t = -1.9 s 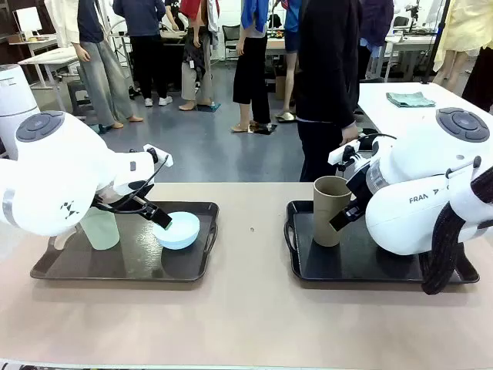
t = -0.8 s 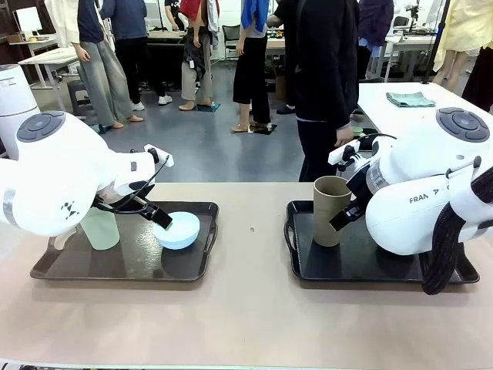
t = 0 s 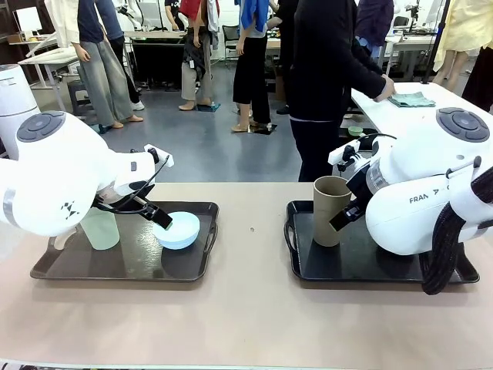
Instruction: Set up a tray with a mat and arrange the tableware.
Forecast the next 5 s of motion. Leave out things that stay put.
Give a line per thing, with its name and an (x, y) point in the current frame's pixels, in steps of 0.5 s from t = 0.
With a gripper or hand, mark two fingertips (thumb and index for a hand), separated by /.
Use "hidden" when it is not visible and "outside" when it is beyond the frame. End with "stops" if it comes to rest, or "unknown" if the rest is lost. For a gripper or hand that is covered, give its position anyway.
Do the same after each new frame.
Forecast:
teal cloth mat: (411, 99) (410, 95) (406, 51) (387, 54) (370, 55) (333, 63) (297, 73) (261, 84) (205, 89) (181, 105) (154, 120)
hand on the left: (394, 92)/(396, 98) (401, 91)/(400, 99) (404, 63)/(402, 71) (389, 49)/(389, 56) (362, 50)/(360, 58) (325, 59)/(322, 67) (291, 68)/(290, 75) (260, 78)/(260, 84) (201, 86)/(200, 92) (172, 100)/(169, 106) (142, 116)/(139, 121)
hand on the right: (389, 79)/(393, 85) (401, 80)/(407, 81) (394, 35)/(401, 33) (383, 43)/(390, 44) (377, 40)/(383, 41) (346, 45)/(350, 52) (308, 55)/(311, 64) (271, 66)/(272, 74) (216, 68)/(219, 77) (193, 85)/(199, 93) (167, 99)/(175, 108)
robot's left gripper: (167, 226)/(143, 210) (163, 224)/(138, 208) (96, 215)/(68, 203) (108, 214)/(82, 206) (93, 187)/(87, 197) (100, 157)/(108, 184) (104, 169)/(110, 202) stops
robot's right gripper: (360, 210)/(334, 228) (388, 208)/(358, 224) (486, 217)/(441, 229) (470, 218)/(428, 227) (488, 219)/(463, 202) (441, 201)/(453, 161) (453, 222)/(480, 168) (454, 217)/(481, 162) stops

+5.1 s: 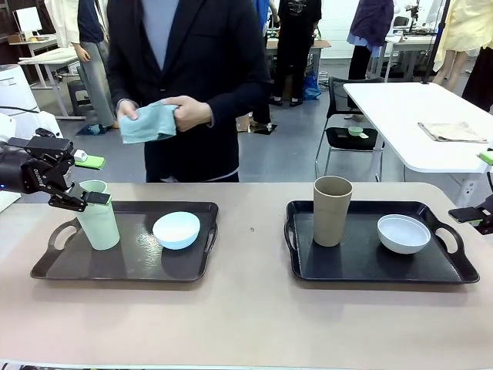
teal cloth mat: (148, 123) (129, 128) (119, 129) (114, 126) (112, 123) (116, 123) (119, 127) (121, 126) (123, 125) (125, 124) (128, 123)
hand on the left: (136, 119)/(132, 124) (120, 128)/(114, 136) (107, 129)/(101, 138) (96, 119)/(92, 127) (98, 99)/(89, 106) (97, 90)/(89, 96) (116, 85)/(107, 98) (112, 80)/(106, 90) (109, 75)/(104, 82) (106, 69)/(103, 74) (103, 64)/(101, 66)
hand on the right: (162, 102)/(170, 110) (133, 100)/(142, 108) (123, 100)/(133, 108) (131, 102)/(139, 111) (144, 122)/(146, 130) (122, 88)/(121, 97) (112, 87)/(122, 101) (111, 81)/(119, 94) (109, 74)/(116, 87) (108, 67)/(112, 80) (106, 61)/(109, 73)
robot's left gripper: (102, 167)/(109, 200) (102, 167)/(109, 200) (102, 167)/(109, 200) (102, 167)/(109, 200) (102, 167)/(109, 200) (96, 164)/(103, 194) (32, 142)/(9, 163) (33, 144)/(11, 163) (6, 166)/(13, 159) stops
robot's right gripper: (455, 217)/(482, 163) (455, 217)/(482, 163) (455, 217)/(482, 163) (455, 217)/(482, 163) (455, 217)/(482, 163) (443, 210)/(466, 158) (356, 123)/(349, 90) (355, 124)/(347, 93) (296, 147)/(265, 133) (296, 147)/(265, 133) (289, 151)/(255, 135)

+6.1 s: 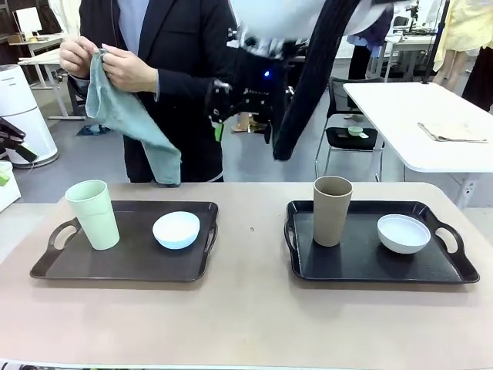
teal cloth mat: (132, 121) (124, 127) (122, 133) (117, 131) (116, 130) (122, 133) (128, 136) (133, 134) (137, 129) (141, 124) (138, 112)
hand on the left: (96, 53)/(98, 49) (99, 59)/(101, 55) (100, 67)/(102, 63) (81, 68)/(80, 65) (73, 66)/(72, 63) (82, 65)/(82, 61) (90, 64)/(92, 59) (91, 68)/(92, 62) (86, 75)/(86, 69) (81, 83)/(80, 75) (75, 63)/(72, 55)
hand on the right: (102, 46)/(102, 57) (108, 56)/(109, 63) (113, 65)/(111, 71) outside outside outside (220, 108)/(219, 115) (213, 98)/(212, 104) (201, 81)/(200, 87) (190, 64)/(189, 69) (186, 50)/(185, 55)
robot's left gripper: (6, 182)/(35, 161) (1, 188)/(38, 163) outside/(31, 159) (16, 206)/(50, 186) (36, 186)/(59, 167) (39, 187)/(61, 168) (45, 195)/(67, 177) (61, 212)/(82, 196) (68, 219)/(89, 204) (82, 224)/(102, 209) (89, 228)/(110, 214)
robot's right gripper: (266, 142)/(221, 139) (267, 145)/(225, 147) (255, 165)/(216, 167) (223, 192)/(188, 196) (216, 192)/(181, 195) (216, 192)/(181, 195) (209, 202)/(174, 206) (211, 213)/(177, 217) (209, 226)/(174, 230) stops

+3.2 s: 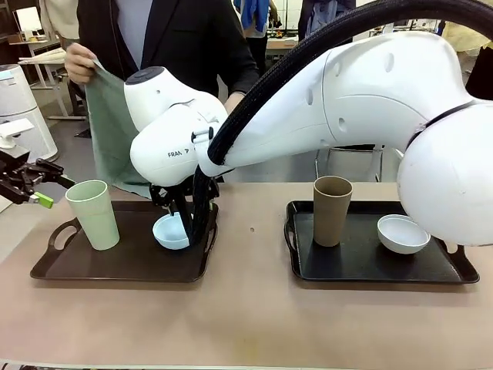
light green cup: (94, 215) (95, 215) (96, 215) (97, 215) (98, 215) (98, 212) (89, 202) (81, 192) (69, 174) (53, 145) (53, 147)
light blue bowl: (176, 230) (176, 230) (176, 230) (176, 230) (175, 230) (173, 229) (169, 224) (166, 219) (163, 202) (160, 167) (161, 168)
teal cloth mat: (131, 137) (135, 132) (139, 127) (140, 121) (137, 105) (135, 96) (138, 111) (141, 126) (141, 144) (139, 166) (136, 204)
hand on the left: (94, 64)/(96, 59) (89, 71)/(90, 65) (84, 78)/(84, 71) (78, 77)/(75, 69) (73, 54)/(70, 46) (70, 39)/(67, 32) (71, 57)/(69, 55) (72, 76)/(71, 79) (72, 99)/(70, 104) (69, 126)/(65, 131) (64, 188)/(58, 199)
hand on the right: (220, 108)/(219, 115) (208, 91)/(207, 97) (196, 74)/(196, 80) (190, 56)/(190, 61) (184, 46)/(181, 52) (181, 41)/(177, 47) (190, 55)/(186, 61) (198, 69)/(196, 75) (206, 95)/(204, 102) (214, 139)/(210, 150) (202, 192)/(201, 208)
robot's left gripper: (51, 203)/(73, 186) (64, 216)/(85, 201) (73, 221)/(94, 206) (86, 226)/(107, 211) (94, 229)/(110, 217) (100, 226)/(108, 220) (104, 225)/(106, 223) (89, 226)/(108, 212) (58, 188)/(81, 170) (48, 169)/(74, 148) (48, 170)/(74, 150)
robot's right gripper: (209, 208)/(175, 212) (211, 219)/(177, 223) (209, 227)/(175, 231) (210, 226)/(176, 230) (204, 230)/(180, 232) (194, 229)/(182, 230) (188, 230)/(186, 230) (189, 228)/(188, 228) (187, 200)/(185, 200) (191, 168)/(189, 168) (190, 167)/(188, 167)

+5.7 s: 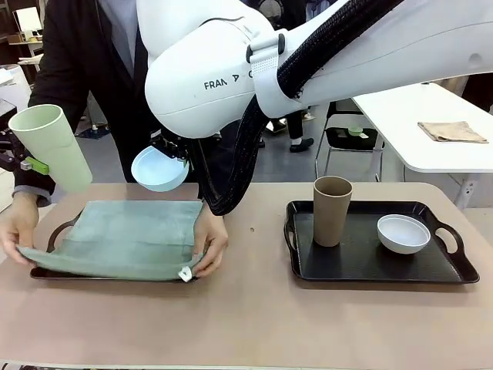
light green cup: (53, 148) (53, 148) (53, 148) (53, 148) (53, 148) (53, 148) (53, 148) (74, 183) (86, 202) (89, 207) (92, 212)
light blue bowl: (160, 167) (160, 167) (160, 167) (160, 167) (160, 167) (160, 167) (160, 167) (165, 194) (166, 214) (167, 227) (168, 235)
teal cloth mat: (125, 243) (125, 257) stops
hand on the left: (31, 247)/(30, 264) (39, 267)/(27, 281) (81, 193)/(73, 205) (105, 167)/(100, 177) (117, 172)/(113, 180) (130, 178)/(127, 184) outside outside outside outside outside
hand on the right: (196, 255)/(193, 271) (200, 260)/(203, 282) (209, 177)/(207, 191) (221, 151)/(218, 161) (236, 162)/(236, 171) (250, 173)/(253, 181) (251, 173)/(253, 181) outside outside outside outside
robot's left gripper: (48, 170)/(74, 149) (48, 170)/(74, 149) (48, 170)/(74, 149) (48, 170)/(74, 149) (48, 170)/(74, 149) (48, 170)/(74, 149) (48, 170)/(74, 149) (70, 204)/(92, 185) (80, 220)/(101, 202) (82, 224)/(103, 206) (86, 233)/(108, 213)
robot's right gripper: (190, 167)/(188, 167) (190, 167)/(188, 167) (190, 167)/(188, 167) (190, 167)/(188, 167) (190, 167)/(188, 167) (190, 167)/(188, 167) (190, 167)/(188, 167) (191, 197)/(189, 197) (191, 214)/(189, 214) (190, 225)/(189, 225) (192, 237)/(190, 237)

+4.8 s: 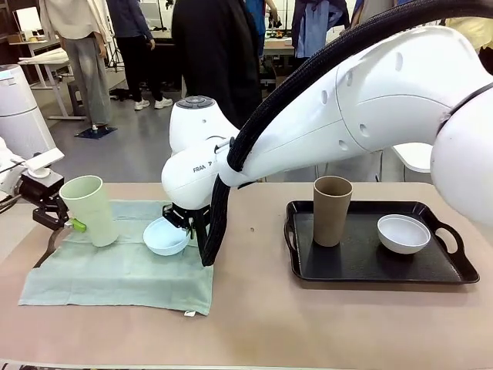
beige cloth mat: hidden hidden (452, 132) (452, 132) (450, 126) (447, 119) (436, 109) (431, 85) (418, 79) (410, 79) (406, 79)
hand on the left: outside outside (349, 176)/(343, 181) (361, 166)/(356, 172) (381, 151)/(377, 158) (401, 135)/(398, 143) (417, 116)/(414, 123) (430, 91)/(434, 101) (426, 81)/(426, 91) (406, 80)/(401, 90) (392, 80)/(385, 90)
hand on the right: outside outside outside outside outside outside outside (436, 66)/(444, 71) (416, 71)/(423, 74) (411, 68)/(419, 73) (412, 66)/(420, 71)
robot's left gripper: (85, 228)/(105, 209) (87, 236)/(110, 214) (81, 234)/(104, 214) (57, 222)/(77, 204) (26, 175)/(44, 163) (25, 178)/(43, 166) (25, 178)/(43, 166) (46, 169)/(56, 159) (58, 166)/(62, 158) (76, 146)/(73, 147) (77, 140)/(75, 144)
robot's right gripper: (191, 236)/(189, 236) (198, 234)/(183, 235) (202, 227)/(173, 227) (210, 219)/(176, 221) (228, 189)/(187, 193) (231, 193)/(190, 198) (228, 192)/(187, 197) (267, 158)/(223, 156) (346, 130)/(293, 125) (360, 111)/(316, 87) (405, 105)/(384, 61)

